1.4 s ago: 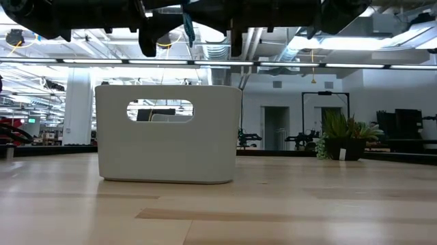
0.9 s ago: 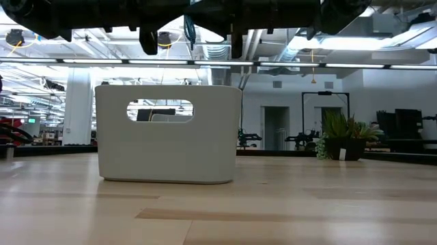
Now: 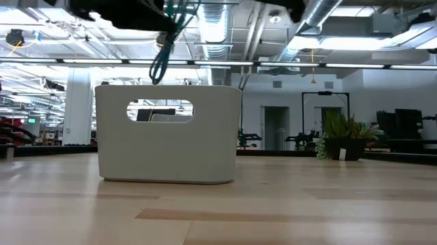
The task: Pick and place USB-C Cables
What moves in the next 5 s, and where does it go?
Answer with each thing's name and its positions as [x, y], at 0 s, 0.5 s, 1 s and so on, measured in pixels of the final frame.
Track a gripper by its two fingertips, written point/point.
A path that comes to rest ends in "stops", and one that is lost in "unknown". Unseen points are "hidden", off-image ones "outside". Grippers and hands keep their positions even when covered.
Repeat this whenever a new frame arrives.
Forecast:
teal coiled USB-C cable: [171, 34] [161, 62] [171, 116] [159, 135] hidden hidden hidden hidden hidden hidden hidden
robot's left gripper: [177, 29]/[177, 29] [161, 68]/[161, 68] [173, 112]/[173, 112] [160, 127]/[160, 127] [165, 129]/[159, 132] [184, 103]/[157, 119] [191, 28]/[178, 43] outside [117, 24]/[113, 10] [114, 44]/[112, 29] [116, 65]/[115, 52]
robot's right gripper: outside outside outside outside outside outside outside/[285, 17] outside outside [349, 12]/[340, 30] [345, 37]/[337, 51]

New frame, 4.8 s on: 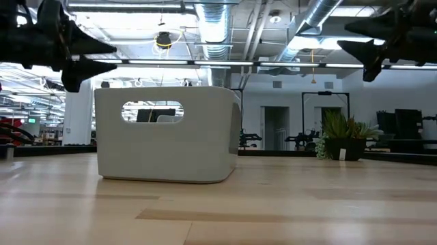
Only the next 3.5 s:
robot's right gripper: [344, 28]/[336, 45] [346, 51]/[337, 62] [346, 61]/[337, 71] stops

